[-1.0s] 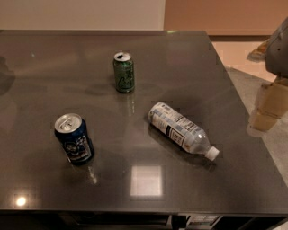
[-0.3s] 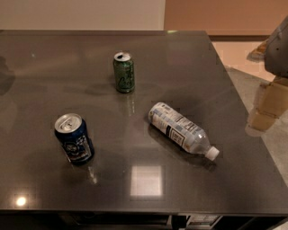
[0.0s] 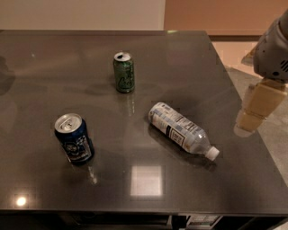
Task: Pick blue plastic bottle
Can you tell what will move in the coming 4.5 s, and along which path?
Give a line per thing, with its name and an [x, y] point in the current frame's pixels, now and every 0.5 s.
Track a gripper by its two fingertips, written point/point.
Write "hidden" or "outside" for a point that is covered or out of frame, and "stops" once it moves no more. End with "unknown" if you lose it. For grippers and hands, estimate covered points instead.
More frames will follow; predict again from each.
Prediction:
clear plastic bottle with blue-white label: [181, 130] [181, 130] [181, 130] [181, 130] [181, 130] [182, 129] [182, 123] [182, 115] [183, 102] [181, 91]
robot gripper: [242, 134]/[242, 62] [215, 136]/[226, 70] [196, 141]/[211, 81] [182, 147]/[199, 91] [173, 153]/[191, 101] [177, 147]/[189, 119] [180, 139]/[190, 119] [183, 130]/[192, 111] [187, 119]/[195, 98] [186, 107]/[194, 87]

